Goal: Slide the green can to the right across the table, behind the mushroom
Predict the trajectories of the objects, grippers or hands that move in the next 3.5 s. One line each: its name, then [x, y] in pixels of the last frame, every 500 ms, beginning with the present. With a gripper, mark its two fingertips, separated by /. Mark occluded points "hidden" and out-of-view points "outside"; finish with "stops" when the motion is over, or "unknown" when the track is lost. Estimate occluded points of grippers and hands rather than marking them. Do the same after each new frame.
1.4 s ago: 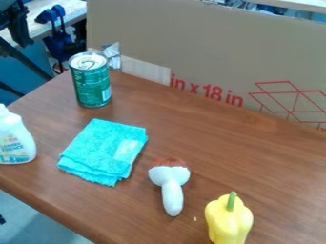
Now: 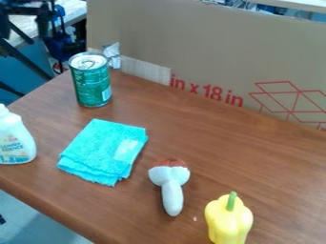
green tin can: [91, 80] [91, 80] [91, 80] [92, 81] [101, 85] [135, 91] [175, 112] [207, 128]
black robot gripper: [5, 39]/[43, 37] [24, 48]/[59, 48] [42, 57]/[75, 58] [50, 64]/[80, 67] [58, 75]/[90, 73] [92, 80]/[125, 81] [130, 97]/[162, 100] [161, 110]/[193, 115]

